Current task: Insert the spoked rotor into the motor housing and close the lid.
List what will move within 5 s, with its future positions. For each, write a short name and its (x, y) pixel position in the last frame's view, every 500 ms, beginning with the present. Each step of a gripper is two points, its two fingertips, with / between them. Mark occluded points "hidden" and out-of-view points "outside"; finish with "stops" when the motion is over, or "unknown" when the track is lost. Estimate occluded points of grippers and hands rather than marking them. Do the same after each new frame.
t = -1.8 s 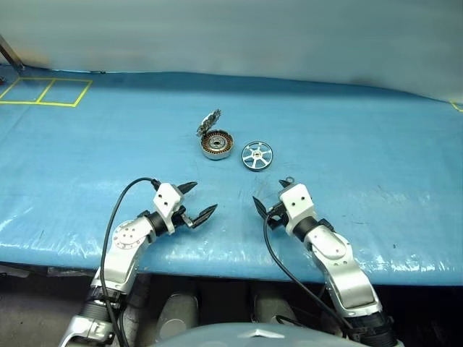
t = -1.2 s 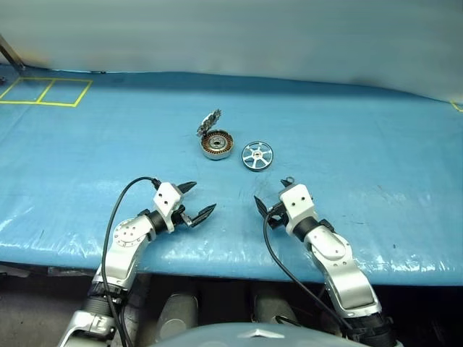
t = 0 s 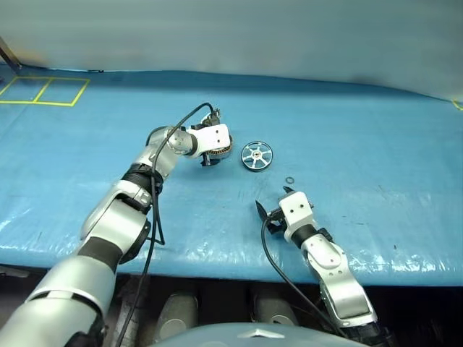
motor housing with lid: (216, 140) (214, 140) (214, 140) (216, 140) (216, 140) (216, 140) (216, 141) (215, 146) (223, 173) (227, 195) (225, 203)
left gripper: (222, 137)/(218, 160) (218, 136)/(211, 162) (216, 135)/(207, 162) (218, 135)/(207, 160) (221, 135)/(207, 159) (223, 137)/(208, 158) (221, 141)/(209, 157) (219, 147)/(207, 162) (228, 173)/(214, 188) (232, 196)/(215, 209) (229, 202)/(210, 217)
right gripper: (255, 200)/(283, 187) (257, 201)/(286, 188) (255, 204)/(283, 191) (252, 210)/(279, 194) (256, 213)/(283, 197) (259, 214)/(285, 196) (260, 212)/(287, 196) (260, 210)/(287, 194) (260, 208)/(287, 192) stops

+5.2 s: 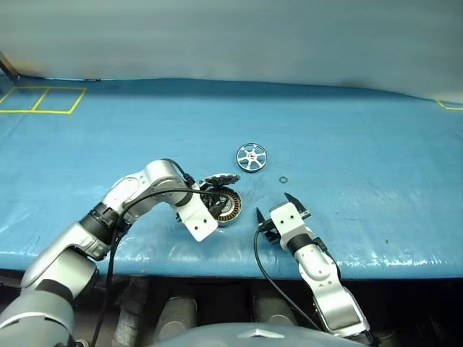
motor housing with lid: (224, 204) (219, 212) stops
small dark washer ring: (284, 180) (284, 180) (286, 180) hidden hidden (288, 180) (288, 180) (287, 181) (272, 209) (247, 226) (226, 216)
left gripper: (227, 202)/(207, 218) (213, 195)/(193, 224) (197, 200)/(190, 234) (185, 205)/(195, 232) (204, 216)/(215, 245) (219, 218)/(228, 249) (219, 218)/(229, 250) (219, 218)/(229, 250) (211, 215)/(222, 246) (196, 208)/(209, 237) (191, 205)/(209, 229)
right gripper: (256, 207)/(284, 192) (256, 204)/(284, 190) (257, 203)/(285, 190) (262, 183)/(290, 171) (265, 181)/(293, 170) (268, 186)/(294, 176) (275, 184)/(291, 178) (282, 183)/(289, 179) (268, 211)/(274, 206) (245, 229)/(250, 222) (225, 220)/(229, 213)

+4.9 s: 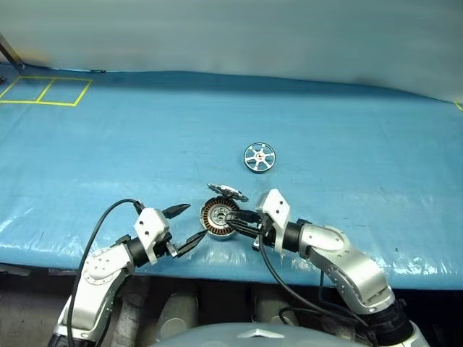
left gripper: (191, 205)/(208, 229) (192, 206)/(213, 227) (195, 209)/(217, 230) (198, 210)/(220, 232) (199, 210)/(221, 232) (200, 210)/(223, 231) (202, 210)/(226, 231) (205, 210)/(229, 231) (206, 210)/(229, 231) (207, 210)/(231, 233) (171, 192)/(197, 210)

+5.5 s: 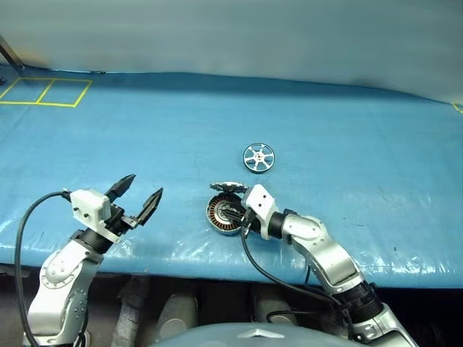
left gripper: (135, 174)/(163, 188) (171, 201)/(194, 218) (181, 205)/(203, 224) (182, 204)/(203, 223) (183, 202)/(205, 222) (182, 202)/(204, 220) stops

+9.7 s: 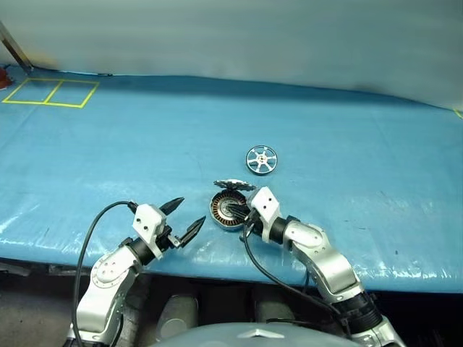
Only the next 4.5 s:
spoked rotor: (262, 160) (259, 158) (258, 158) (260, 158) (259, 157) (260, 155) (260, 154) (257, 157) (263, 165) (282, 202)
left gripper: (184, 197)/(206, 216) (185, 195)/(207, 213) (185, 195)/(208, 212) (185, 196)/(206, 213) (182, 189)/(203, 208) (183, 185)/(204, 205) (185, 187)/(205, 207) (188, 187)/(208, 208) (189, 188)/(209, 209) (196, 193)/(213, 216)
right gripper: (226, 207)/(229, 205) (243, 185)/(247, 179) (262, 160)/(269, 150) (256, 163)/(263, 150) (257, 164)/(262, 150) (260, 162)/(263, 149) (259, 161)/(262, 149) (257, 163)/(260, 151) (264, 172)/(268, 158) (281, 212)/(288, 195)

